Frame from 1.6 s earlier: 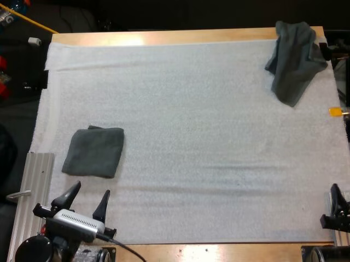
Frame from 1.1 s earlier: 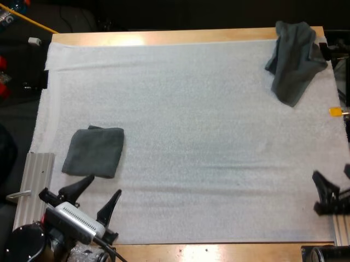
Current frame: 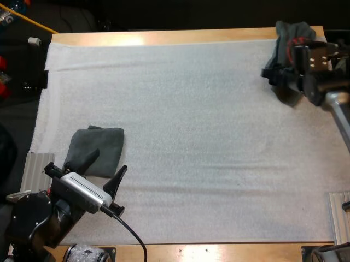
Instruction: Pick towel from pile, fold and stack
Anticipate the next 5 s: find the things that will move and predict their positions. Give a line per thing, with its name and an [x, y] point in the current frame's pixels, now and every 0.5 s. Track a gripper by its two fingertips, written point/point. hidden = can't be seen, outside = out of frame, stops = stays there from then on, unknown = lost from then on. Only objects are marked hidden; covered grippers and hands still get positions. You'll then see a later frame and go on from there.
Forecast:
dark gray towel: [295, 62] [291, 63] [288, 64] [278, 73] [247, 109] [231, 128] [224, 135] [224, 131] stops
robot's left gripper: [100, 154]/[124, 166] [104, 155]/[128, 169] [105, 156]/[128, 170] [105, 156]/[128, 170] [105, 156]/[128, 170] [107, 157]/[130, 171] [107, 157]/[130, 171] [107, 157]/[130, 171] [107, 157]/[130, 171] [107, 157]/[130, 170] [109, 176]/[131, 186]
robot's right gripper: [276, 74]/[302, 70] [271, 89]/[293, 86] [285, 84]/[285, 84] [284, 41]/[284, 41] [257, 82]/[257, 82] [228, 131]/[229, 130] [230, 99]/[230, 99] [222, 84]/[246, 73] [252, 96]/[277, 85] [277, 136]/[303, 126] [260, 159]/[282, 155]

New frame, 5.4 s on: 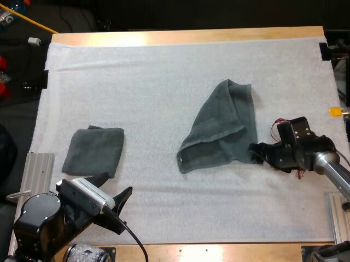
dark gray towel: [224, 131] [224, 131] [224, 131] [229, 134] [234, 136] [236, 137] [236, 137] [236, 137] [237, 139] [245, 142] [241, 160]
robot's left gripper: [109, 177]/[131, 188] [109, 177]/[131, 188] [109, 177]/[131, 188] [113, 178]/[133, 191] [153, 175]/[170, 192] [186, 169]/[204, 179] [189, 176]/[208, 180] [195, 177]/[207, 178] [199, 178]/[200, 179] [198, 155]/[198, 155] [187, 162]/[188, 163]
robot's right gripper: [256, 158]/[275, 159] [251, 155]/[263, 157] [256, 154]/[258, 154] [275, 156]/[275, 156] [280, 160]/[281, 160] [280, 161]/[281, 161] [280, 161]/[281, 161] [280, 161]/[281, 161] [281, 161]/[281, 161] [301, 121]/[302, 121] [303, 138]/[303, 138]

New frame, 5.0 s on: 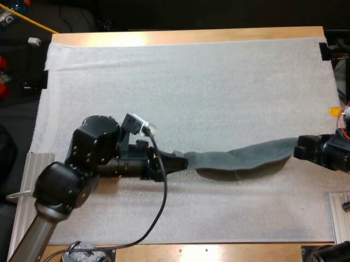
dark gray towel: [241, 160] [234, 176] [221, 174] [212, 162] [208, 151] [206, 148] stops
robot's left gripper: [187, 162]/[188, 163] [174, 184]/[174, 184] [179, 157]/[180, 156] [179, 127]/[180, 127] [172, 111]/[173, 111] [158, 98]/[167, 91] [149, 109]/[160, 108] [134, 146]/[154, 150] [142, 150]/[162, 156] [142, 154]/[161, 159] [142, 154]/[162, 159]
robot's right gripper: [303, 138]/[303, 138] [301, 158]/[302, 158] [272, 140]/[273, 140] [251, 108]/[251, 108] [249, 92]/[250, 93] [240, 76]/[262, 77] [258, 98]/[283, 93] [270, 123]/[271, 123] [244, 131]/[244, 131] [231, 126]/[231, 126] [226, 126]/[226, 126]

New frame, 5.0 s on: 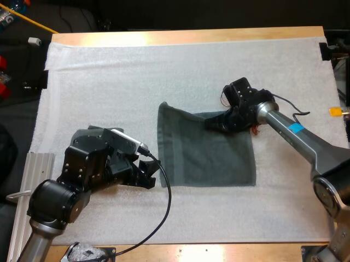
robot's left gripper: [142, 154]/[162, 159] [142, 154]/[162, 159] [142, 154]/[162, 159] [142, 154]/[162, 159] [142, 154]/[162, 159] [140, 161]/[160, 165] [137, 178]/[157, 180] [138, 181]/[158, 183] [138, 181]/[158, 183] [152, 180]/[170, 181] [161, 185]/[178, 183]
robot's right gripper: [226, 126]/[226, 126] [237, 89]/[237, 89] [248, 71]/[249, 71] [259, 101]/[284, 97] [272, 129]/[298, 125] [264, 172]/[286, 170] [251, 181]/[269, 186] [248, 180]/[261, 186] [253, 180]/[254, 181] [258, 180]/[258, 181] [258, 181]/[259, 181]

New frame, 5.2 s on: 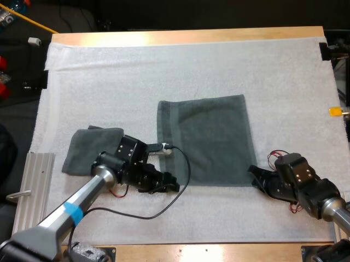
dark gray towel: [205, 142] [205, 142] [206, 143] [208, 161] [207, 158] [207, 149] [207, 144] stops
robot's left gripper: [167, 186]/[183, 183] [170, 185]/[181, 181] [175, 182]/[175, 182] [176, 203]/[176, 203] [174, 173]/[174, 172] [172, 154]/[173, 154] [167, 134]/[168, 134] [166, 134]/[171, 130] [170, 134]/[178, 125] [154, 142]/[166, 136] [140, 161]/[154, 156]
robot's right gripper: [258, 181]/[259, 181] [258, 181]/[259, 181] [259, 181]/[259, 181] [263, 195]/[263, 195] [242, 171]/[242, 171] [242, 141]/[242, 141] [247, 125]/[248, 125] [240, 109]/[251, 121] [236, 109]/[253, 114] [263, 121]/[286, 121] [279, 121]/[302, 120]

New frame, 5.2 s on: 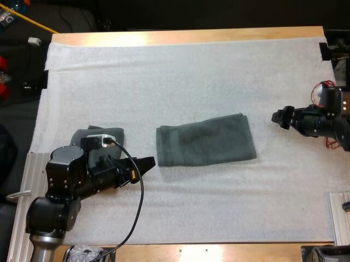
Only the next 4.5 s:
dark gray towel: [206, 142] [206, 142] [206, 142] [213, 144] [239, 146] [231, 148] [224, 148] [221, 149] stops
robot's left gripper: [140, 161]/[154, 156] [141, 164]/[155, 159] [141, 166]/[155, 161] [141, 168]/[155, 163] [141, 168]/[155, 163] [142, 168]/[155, 164] [142, 168]/[155, 164] [142, 168]/[156, 165] [142, 158]/[156, 157] [142, 158]/[156, 157]
robot's right gripper: [276, 119]/[297, 118] [259, 129]/[275, 131] [239, 140]/[255, 139] [249, 146]/[250, 146] [289, 142]/[289, 141] [231, 146]/[232, 145] [209, 155]/[219, 150] [202, 158]/[219, 151] [212, 157]/[230, 149] [240, 170]/[259, 159]

